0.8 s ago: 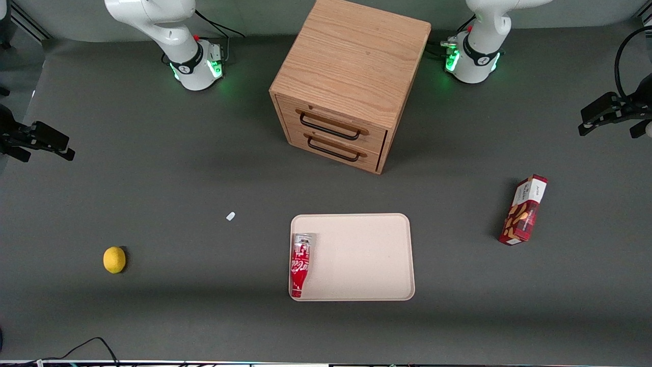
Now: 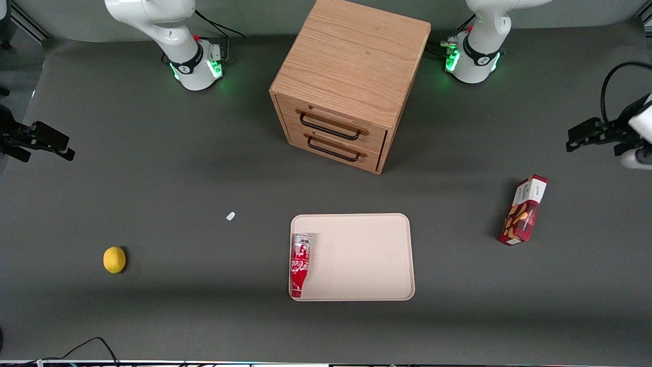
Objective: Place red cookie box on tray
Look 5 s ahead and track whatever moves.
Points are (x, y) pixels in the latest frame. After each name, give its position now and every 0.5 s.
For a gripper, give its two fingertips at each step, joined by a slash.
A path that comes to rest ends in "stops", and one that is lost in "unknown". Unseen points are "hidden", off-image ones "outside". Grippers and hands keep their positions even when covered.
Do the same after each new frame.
red cookie box: (524, 210) (524, 210) (524, 210) (524, 210) (523, 209) (536, 209) (521, 215) (470, 228) (420, 240) (404, 246) (401, 248)
gripper: (568, 149)/(613, 152) (547, 193)/(585, 202) (527, 203)/(559, 214) (510, 205)/(538, 216) (516, 209)/(525, 212) (527, 211)/(532, 213) (543, 203)/(549, 205) (485, 207)/(491, 207) (414, 242)/(420, 242) (398, 248)/(402, 248) (395, 251)/(406, 251)

